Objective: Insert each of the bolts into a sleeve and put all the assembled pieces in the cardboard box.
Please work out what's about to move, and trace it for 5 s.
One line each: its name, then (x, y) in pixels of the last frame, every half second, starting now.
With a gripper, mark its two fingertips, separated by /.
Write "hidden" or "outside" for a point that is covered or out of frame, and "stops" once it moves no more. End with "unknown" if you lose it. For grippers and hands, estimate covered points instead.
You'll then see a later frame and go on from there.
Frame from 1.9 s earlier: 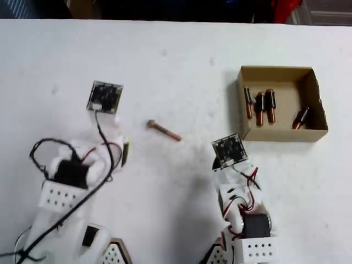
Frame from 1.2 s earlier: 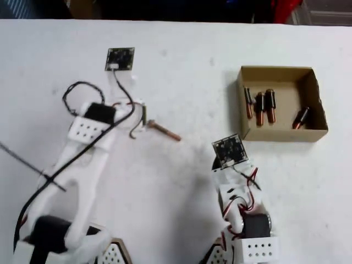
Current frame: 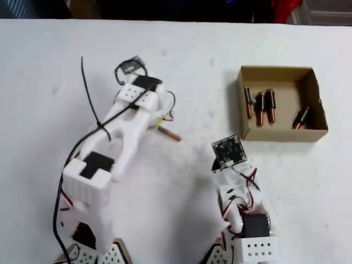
copper bolt: (164, 130) (164, 130) (164, 130) (164, 130) (160, 135) (156, 139) (150, 136) (143, 134) (133, 140) (126, 140) (124, 124)
black sleeve: hidden hidden hidden hidden hidden hidden hidden hidden hidden (191, 145) (181, 146)
left gripper: (146, 130)/(157, 125) (147, 131)/(162, 119) (149, 132)/(162, 120) (151, 133)/(161, 122) (151, 133)/(160, 127) (150, 133)/(158, 132) (146, 127)/(155, 128) (141, 122)/(151, 123) (131, 127)/(141, 128) (123, 127)/(134, 128) (118, 113)/(131, 114)
right gripper: (218, 156)/(227, 153) (218, 156)/(227, 153) (218, 156)/(227, 153) (218, 156)/(227, 153) (218, 156)/(227, 153) (218, 156)/(227, 153) (214, 156)/(224, 153) (208, 156)/(218, 152) (196, 151)/(206, 146) (185, 148)/(195, 142) (176, 149)/(186, 142)

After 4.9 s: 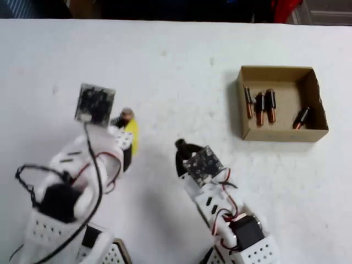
copper bolt: (125, 127) (117, 112) (147, 110) (155, 111) (158, 113) (160, 116) (158, 116) (155, 116) (155, 119) (157, 129) (161, 131)
black sleeve: (184, 148) (172, 140) (168, 134) (169, 133) (171, 135) (172, 136) (169, 137) (166, 138) stops
left gripper: (120, 116)/(134, 117) (106, 104)/(122, 102) (134, 103)/(151, 102) (142, 104)/(159, 104) (145, 106)/(162, 106) (147, 108)/(164, 108) (144, 108)/(161, 107) (141, 107)/(158, 106) (141, 111)/(158, 110) (145, 123)/(161, 122) (150, 125)/(166, 124)
right gripper: (178, 151)/(188, 144) (167, 142)/(177, 135) (162, 138)/(173, 129) (162, 137)/(173, 128) (164, 138)/(174, 128) (166, 138)/(175, 128) (163, 140)/(172, 129) (160, 142)/(169, 130) stops

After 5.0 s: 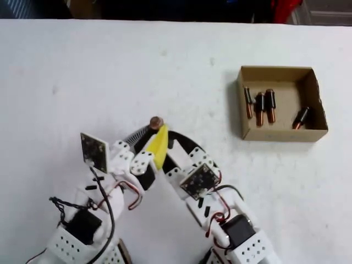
copper bolt: (161, 131) (169, 131) (170, 136) (170, 137) (171, 138) (176, 139) (183, 140) (196, 147) (199, 146) stops
black sleeve: (166, 140) (171, 137) (171, 138) (171, 138) (171, 138) (176, 138) (182, 138) (194, 144) (197, 144) stops
left gripper: (150, 125)/(166, 124) (153, 122)/(177, 128) (156, 125)/(182, 133) (141, 115)/(168, 120) (125, 104)/(153, 108) (110, 113)/(130, 115) (96, 126)/(106, 126) (95, 140)/(101, 141) (82, 150)/(88, 150) (81, 160)/(87, 160) (91, 166)/(96, 167)
right gripper: (160, 143)/(170, 131) (164, 139)/(174, 129) (163, 139)/(175, 129) (163, 139)/(175, 130) (163, 139)/(175, 130) (169, 139)/(180, 130) (175, 139)/(186, 131) (188, 145)/(200, 139) (191, 145)/(202, 139) stops

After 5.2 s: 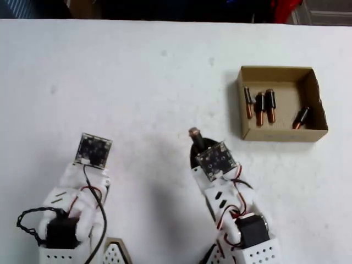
copper bolt: (201, 146) (213, 142) (233, 130) (263, 109) (278, 98) (284, 100) (278, 101) (276, 101) (274, 101) (273, 101) hidden
black sleeve: (200, 144) (211, 139) (232, 128) (259, 109) hidden hidden hidden hidden hidden (273, 96) hidden
left gripper: (96, 168)/(102, 169) (101, 174)/(107, 175) (103, 175)/(108, 177) (102, 175)/(108, 177) (102, 175)/(108, 177) (102, 175)/(108, 177) (102, 175)/(108, 176) (100, 175)/(106, 176) (98, 175)/(104, 176) (98, 175)/(105, 176) (99, 175)/(108, 177)
right gripper: (193, 145)/(205, 138) (205, 140)/(217, 135) (226, 129)/(237, 124) (256, 107)/(268, 105) (273, 96)/(284, 95) (278, 98)/(289, 96) (274, 97)/(285, 95) (277, 84)/(291, 84) (280, 72)/(297, 73) (277, 70)/(296, 71) (265, 83)/(285, 83)

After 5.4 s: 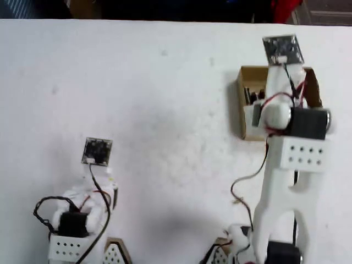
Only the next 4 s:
right gripper: (255, 94)/(276, 93) (243, 146)/(266, 141) (243, 153)/(264, 148) (249, 150)/(270, 150) (241, 152)/(261, 152) (230, 169)/(248, 167) (226, 181)/(242, 178) (226, 183)/(243, 181) (226, 183)/(244, 182)

